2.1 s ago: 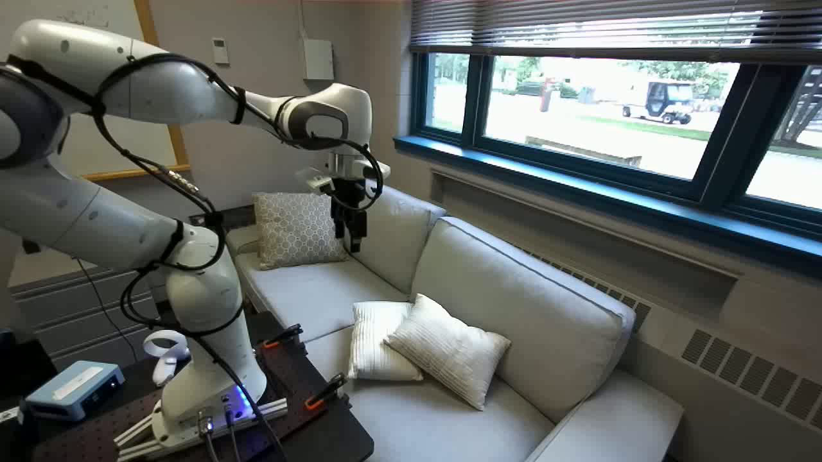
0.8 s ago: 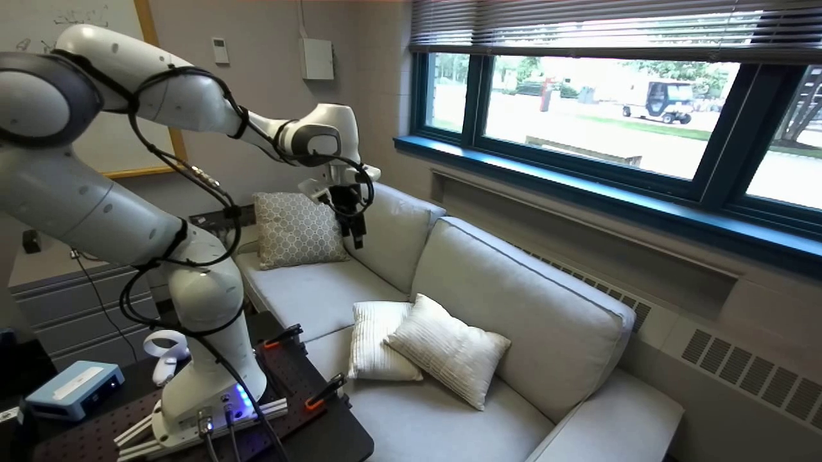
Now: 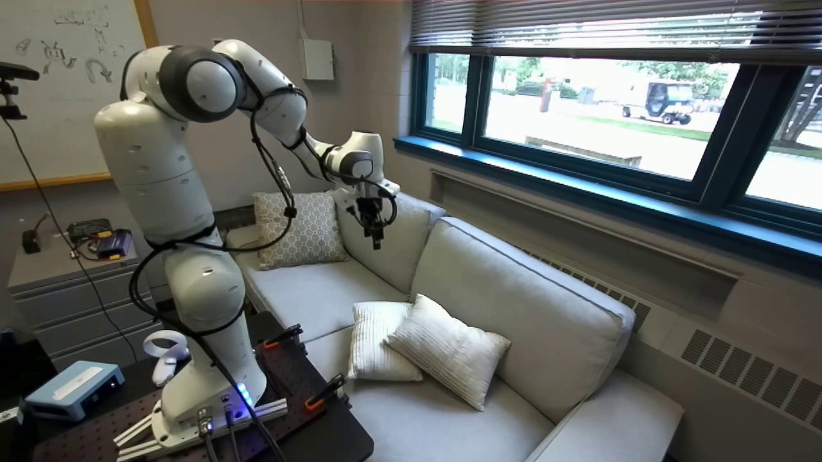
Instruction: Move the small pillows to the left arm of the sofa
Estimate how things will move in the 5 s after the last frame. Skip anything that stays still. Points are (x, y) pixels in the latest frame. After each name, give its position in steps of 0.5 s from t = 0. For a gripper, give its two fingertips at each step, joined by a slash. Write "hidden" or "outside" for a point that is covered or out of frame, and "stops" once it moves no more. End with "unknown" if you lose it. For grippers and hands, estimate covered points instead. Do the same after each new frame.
gripper: (378, 248)/(369, 237) (387, 253)/(379, 240) (425, 264)/(418, 248) (436, 281)/(432, 265) (437, 295)/(437, 279) (438, 293)/(438, 278) (434, 320)/(437, 304) (433, 332)/(441, 318) (431, 329)/(436, 322) (433, 326)/(434, 326) (439, 313)/(439, 313)

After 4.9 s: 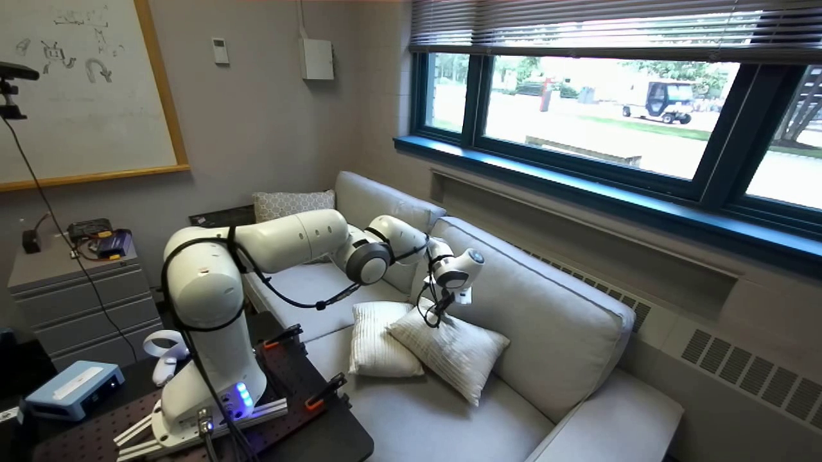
rectangular white striped pillow: (450, 346) (452, 333) (456, 336) (451, 327) (443, 312) (438, 305) (439, 314) (455, 351) (476, 398) (478, 413) (498, 428)
gripper: (437, 316)/(437, 316) (454, 298)/(455, 297) (469, 298)/(470, 297) (436, 299)/(436, 298) (427, 290)/(428, 289) (436, 257)/(436, 256) (438, 267)/(439, 266) (457, 297)/(458, 296) (483, 347)/(485, 347) (492, 367)/(494, 368) (518, 386)/(520, 386)

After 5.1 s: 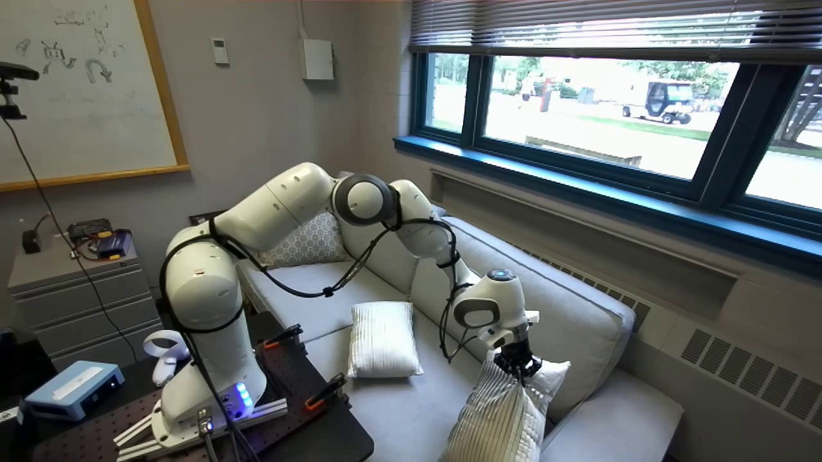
rectangular white striped pillow: (501, 430) (518, 425) (521, 425) (515, 428) (512, 427) (506, 430) (497, 433) (486, 436) (478, 455) stops
gripper: (523, 386)/(525, 386) (544, 374)/(546, 374) (538, 385)/(540, 386) (528, 399)/(529, 399) (517, 396)/(519, 396) (517, 419)/(519, 419) (497, 398)/(499, 398) (496, 395)/(498, 395) (485, 423)/(494, 425) (468, 398)/(494, 405) (453, 359)/(478, 363)

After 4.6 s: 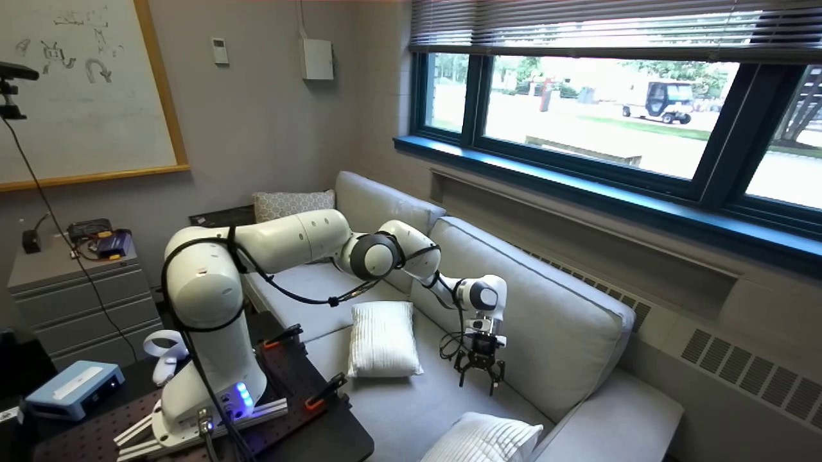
gripper: (464, 389)/(492, 397) (451, 355)/(476, 358) (429, 335)/(451, 332) (402, 310)/(420, 302) (391, 301)/(407, 293) (390, 304)/(406, 296) (383, 300)/(400, 294) (380, 306)/(399, 304) (368, 307)/(388, 310) (372, 310)/(391, 314) (378, 315)/(397, 316)

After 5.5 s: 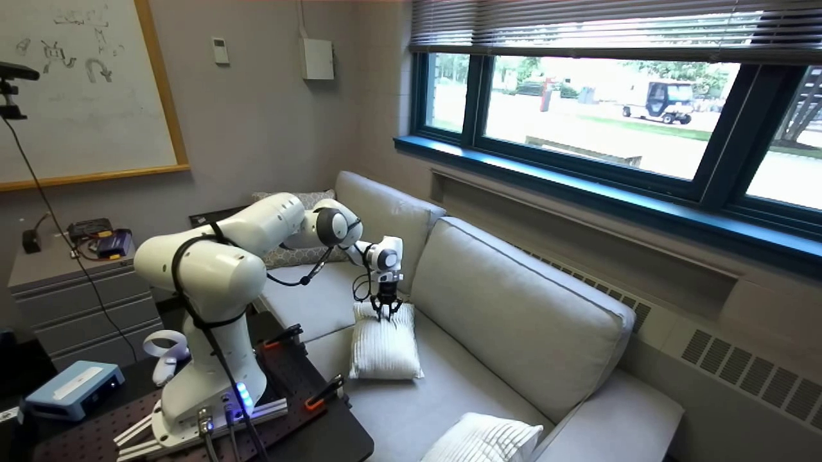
square white striped pillow: (385, 343) (388, 340) (398, 332) (408, 323) (414, 316) (400, 307) (394, 313) (405, 329) (422, 344) (440, 360) (437, 355)
gripper: (381, 319)/(389, 320) (388, 318)/(388, 318) (412, 293)/(413, 293) (418, 285)/(419, 285) (410, 289)/(410, 289) (394, 278)/(395, 278) (384, 282)/(385, 282) (394, 301)/(395, 301) (424, 330)/(425, 330) (449, 341)/(450, 341) (441, 323)/(446, 323)

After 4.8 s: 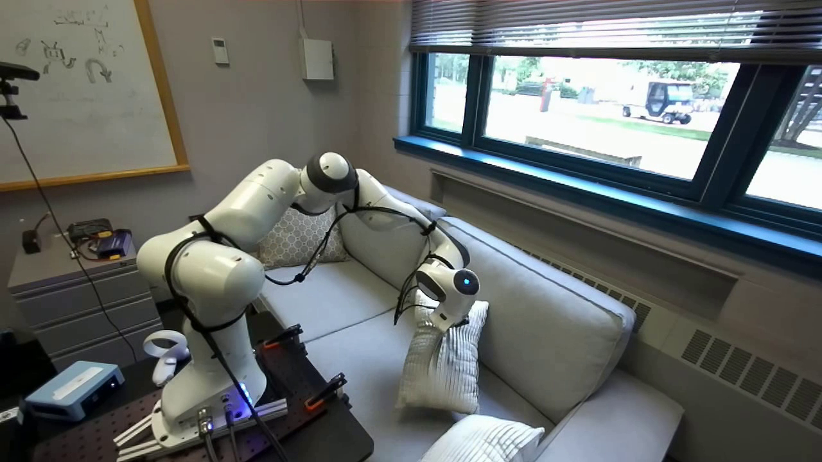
gripper: (445, 328)/(446, 328) (436, 317)/(447, 316) (434, 321)/(448, 320) (417, 311)/(439, 308) (424, 305)/(444, 303) (418, 325)/(437, 324) (410, 319)/(430, 318) (410, 318)/(429, 314) (409, 320)/(428, 317) (411, 324)/(430, 320) (418, 337)/(438, 333)

